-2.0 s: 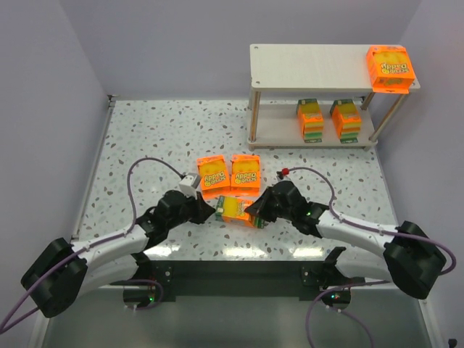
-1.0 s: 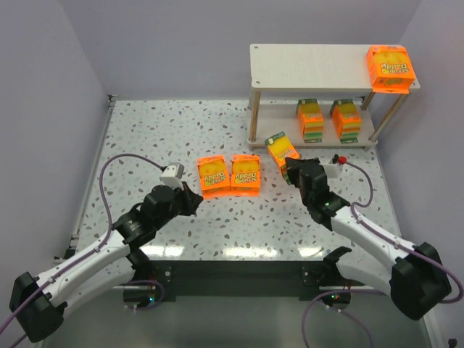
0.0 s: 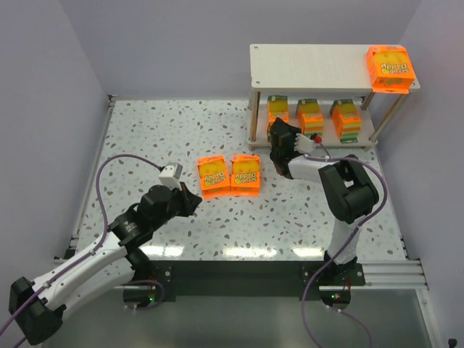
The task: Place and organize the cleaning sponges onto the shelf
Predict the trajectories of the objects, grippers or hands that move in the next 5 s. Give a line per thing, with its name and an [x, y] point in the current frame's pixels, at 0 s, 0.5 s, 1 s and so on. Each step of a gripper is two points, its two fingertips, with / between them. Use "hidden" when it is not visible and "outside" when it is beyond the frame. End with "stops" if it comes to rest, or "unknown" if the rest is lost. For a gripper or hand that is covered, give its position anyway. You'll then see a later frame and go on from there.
orange Scrub Daddy box: [246, 175] [246, 175] [246, 175] [246, 175] [246, 175] [235, 193] [237, 208] [237, 210] [236, 209] [238, 206] [237, 210]
orange Scrub Daddy box: [214, 176] [214, 176] [214, 176] [214, 176] [215, 177] [204, 178] [203, 178] stops
robot's left gripper: [200, 198]/[200, 198] [201, 198]/[201, 198] [207, 185]/[207, 185] [243, 155]/[243, 155] [245, 164]/[245, 164] [231, 182]/[231, 182] [232, 197]/[232, 197] [232, 197]/[232, 197] [233, 201]/[233, 201] [237, 205]/[237, 205] [234, 210]/[234, 210]
robot's right gripper: [279, 119]/[279, 119] [278, 112]/[278, 124] [290, 115]/[294, 132] [279, 182]/[290, 190] [281, 195]/[294, 202] [274, 204]/[287, 210] [254, 221]/[266, 223] [243, 233]/[243, 233] [240, 224]/[240, 224] [255, 209]/[255, 209] [253, 202]/[264, 203]

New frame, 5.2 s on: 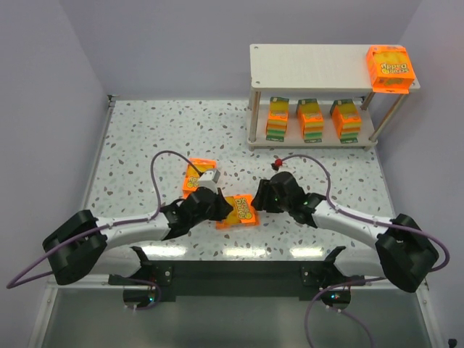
orange Scrub Daddy box: [237, 212] [239, 210] [239, 208] [243, 188] [270, 133] [324, 76] [357, 52] [347, 54] [346, 55] [345, 60] [344, 66]
robot's left gripper: [232, 207]/[232, 207] [228, 209]/[228, 209] [227, 207]/[227, 207] [198, 179]/[205, 179] [191, 186]/[192, 186] [192, 190]/[197, 190] [185, 191]/[202, 189] [184, 191]/[201, 189] [184, 191]/[202, 189] [182, 191]/[201, 189] [172, 177]/[180, 174]
robot's right gripper: [252, 203]/[263, 204] [247, 203]/[250, 203] [252, 203]/[252, 203] [261, 197]/[261, 197] [285, 135]/[285, 135] [338, 90]/[338, 90] [360, 74]/[360, 74] [353, 73]/[353, 73] [353, 74]/[353, 74] [359, 61]/[353, 79] [329, 103]/[332, 116]

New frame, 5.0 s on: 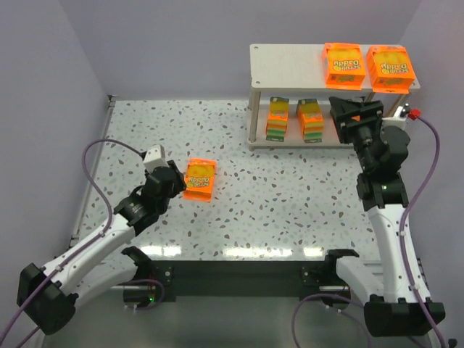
orange Scrub Daddy box: [199, 179] [199, 179] [206, 178] [218, 175] [218, 175] [226, 182] [243, 200] [245, 208] [246, 210] [247, 208] [253, 179]
robot's left gripper: [172, 177]/[182, 174] [171, 172]/[171, 172] [197, 186]/[197, 186] [220, 186]/[220, 186] [207, 159]/[207, 159] [218, 176]/[218, 176] [236, 201]/[236, 201] [237, 205]/[237, 205] [240, 209]/[240, 209] [238, 210]/[238, 210] [214, 177]/[229, 174]
robot's right gripper: [333, 97]/[335, 111] [298, 176]/[307, 181] [292, 193]/[302, 197] [280, 200]/[291, 204] [269, 202]/[280, 204] [264, 203]/[275, 205] [257, 197]/[269, 202] [260, 207]/[270, 214] [252, 215]/[259, 220] [254, 215]/[254, 215] [259, 202]/[259, 202]

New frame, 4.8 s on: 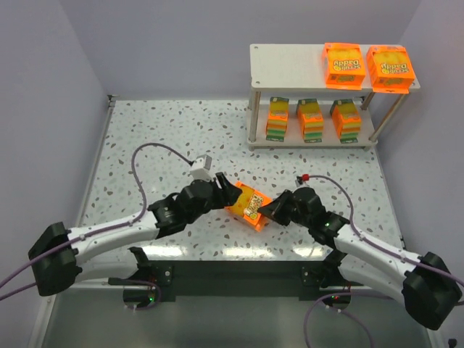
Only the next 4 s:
orange Scrub Daddy box: [248, 205] [262, 126] [284, 69] [288, 60] stops
robot's left gripper: [228, 192]/[240, 190] [187, 175]/[202, 171] [195, 193]/[214, 191] [194, 192]/[213, 190] [193, 192]/[213, 191] [189, 189]/[212, 187] [188, 188]/[212, 188] [189, 188]/[212, 190] [188, 182]/[210, 187]
robot's right gripper: [259, 210]/[259, 210] [265, 145]/[265, 146] [291, 87]/[291, 87] [290, 73]/[290, 73] [293, 63]/[292, 76] [296, 66]/[298, 82] [290, 165]/[305, 168] [303, 204]/[322, 204] [304, 206]/[323, 207]

